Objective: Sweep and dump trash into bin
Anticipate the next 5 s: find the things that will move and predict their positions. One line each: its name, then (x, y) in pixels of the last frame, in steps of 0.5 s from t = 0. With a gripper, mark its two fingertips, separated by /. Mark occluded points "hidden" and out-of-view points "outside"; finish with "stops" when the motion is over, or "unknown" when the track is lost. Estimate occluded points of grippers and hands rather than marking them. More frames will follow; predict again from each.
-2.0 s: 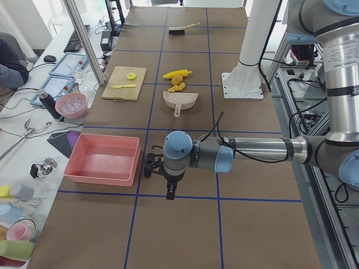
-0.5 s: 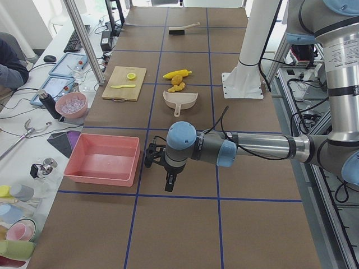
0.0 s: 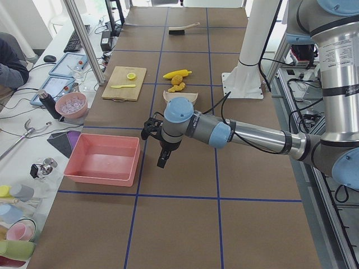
robot's left gripper: (162, 165)/(170, 147) (166, 133)/(178, 121) (171, 123)/(185, 115) (170, 121)/(184, 115) (176, 110)/(191, 108) (177, 108)/(192, 108) (176, 105)/(191, 106) (174, 105)/(188, 105) (173, 109)/(187, 109) stops
robot's right gripper: (183, 4)/outside (183, 3)/outside (183, 3)/outside (185, 6)/(185, 1) (192, 12)/(191, 7) (191, 18)/(190, 13) (192, 24)/(190, 19) (194, 28)/(193, 22) (196, 29)/(194, 25) stops

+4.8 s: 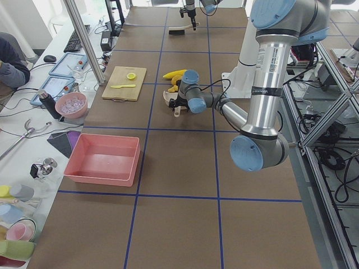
hand brush with black bristles: (181, 29) (181, 29) (180, 29) (174, 28) (168, 27) (165, 30) (167, 39) (170, 48) (173, 56) (176, 60) (180, 65)
robot's right gripper: (195, 29)/(195, 26) (194, 27)/(194, 24) (193, 26)/(193, 24) (192, 26)/(191, 24) (185, 24)/(185, 22) (178, 30)/(177, 28) (179, 39)/(178, 38) (182, 47)/(182, 45) (188, 55)/(188, 53) (194, 59)/(194, 57) (195, 63)/(195, 61)

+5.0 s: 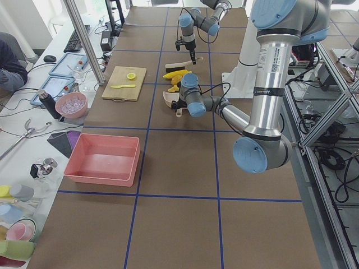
hand brush with black bristles: (180, 66) (179, 71) (181, 76) (183, 81) (184, 83) (186, 85) (186, 85) (183, 78) (178, 65) (172, 52) (171, 43)
yellow corn cob: (177, 74) (176, 78) (177, 83) (177, 88) (177, 91) (177, 94) (177, 95) (176, 94) (173, 94) (171, 93) (169, 84)
brown potato: (177, 80) (175, 84) (175, 89) (175, 93) (174, 96) (173, 98) (172, 99) (172, 99) (170, 100) (169, 100) (166, 99)
robot's left gripper: (176, 111)/(189, 111) (176, 110)/(189, 111) (177, 111)/(190, 112) (177, 111)/(190, 112) (177, 110)/(190, 110) (177, 110)/(190, 110) (177, 110)/(190, 110) (176, 111)/(189, 111) (177, 113)/(188, 112) (179, 113)/(185, 112) (177, 111)/(182, 110)
robot's right gripper: (195, 63)/(195, 61) (194, 70)/(194, 69) (195, 75)/(195, 74) (198, 81)/(198, 79) (201, 85)/(201, 84) (202, 87)/(202, 86) (202, 86)/(202, 85) (200, 81)/(200, 81) (192, 68)/(193, 67) (188, 52)/(188, 50) (186, 41)/(186, 40)

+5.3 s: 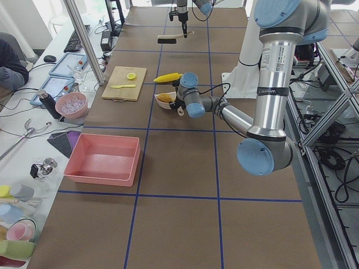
hand brush with black bristles: (171, 38) (173, 43) (172, 49) (170, 55) (168, 62) (170, 67) (173, 71) (175, 77) (176, 80) (176, 82) (177, 84)
yellow corn cob: (168, 78) (165, 72) (164, 69) (164, 69) (164, 68) (165, 74) (167, 80) (169, 85) (169, 89) (169, 91) (169, 92)
robot's right gripper: (186, 36)/(186, 34) (187, 38)/(187, 36) (188, 46)/(187, 45) (182, 53)/(181, 51) (182, 58)/(181, 56) (185, 63)/(184, 62) (188, 68)/(187, 66) (191, 75)/(190, 73) (192, 78)/(191, 76) (192, 81)/(191, 79) (192, 82)/(191, 81)

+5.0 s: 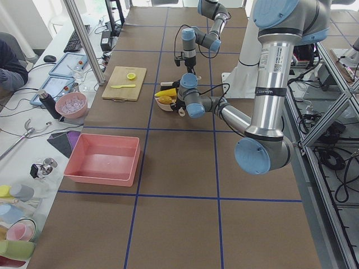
hand brush with black bristles: (177, 84) (177, 85) (177, 86) (178, 87) (178, 85) (179, 82) (179, 79) (180, 74) (181, 67) (181, 63) (181, 60)
robot's right gripper: (192, 82)/(191, 81) (193, 86)/(192, 85) (193, 87)/(193, 86) (194, 87)/(193, 86) (195, 83)/(195, 81) (196, 81)/(195, 80) (196, 79)/(195, 78) (197, 75)/(197, 73) (198, 68)/(198, 66) (198, 64)/(198, 62) (198, 60)/(198, 58)

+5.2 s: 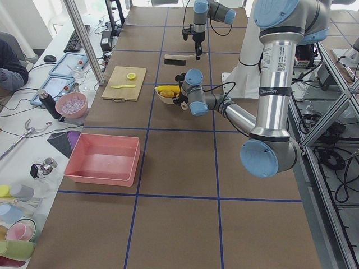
beige dustpan: (173, 95) (167, 100) (162, 106) (154, 119) (143, 148) (132, 160) (124, 168) (127, 166) (127, 165) (122, 166) (118, 167)
hand brush with black bristles: (181, 58) (177, 49) (173, 40) (172, 33) (174, 32) stops
yellow corn cob: (170, 89) (162, 95) (154, 101) (145, 115) (132, 145) (120, 157) (112, 166) (113, 166) (113, 166) hidden hidden
brown potato: (167, 93) (161, 101) (154, 108) (146, 124) (135, 156) (123, 168) (113, 173) (112, 163) (108, 157) (98, 159) (89, 161)
ginger root: hidden hidden hidden (163, 119) (152, 146) (140, 157) (132, 163) (133, 156) (132, 152) (125, 153) (119, 153)
robot's left gripper: (179, 104)/(184, 103) (180, 104)/(185, 103) (176, 112)/(181, 110) (171, 131)/(176, 127) (168, 163)/(171, 157) (153, 176)/(156, 170) (146, 171)/(150, 166) (147, 167)/(152, 163) (151, 170)/(156, 166) (147, 170)/(153, 166) (135, 168)/(141, 163)
robot's right gripper: (198, 59)/(197, 57) (194, 51)/(193, 49) (189, 38)/(188, 35) (187, 31)/(187, 29) (189, 31)/(189, 29) (188, 28)/(188, 26) stops

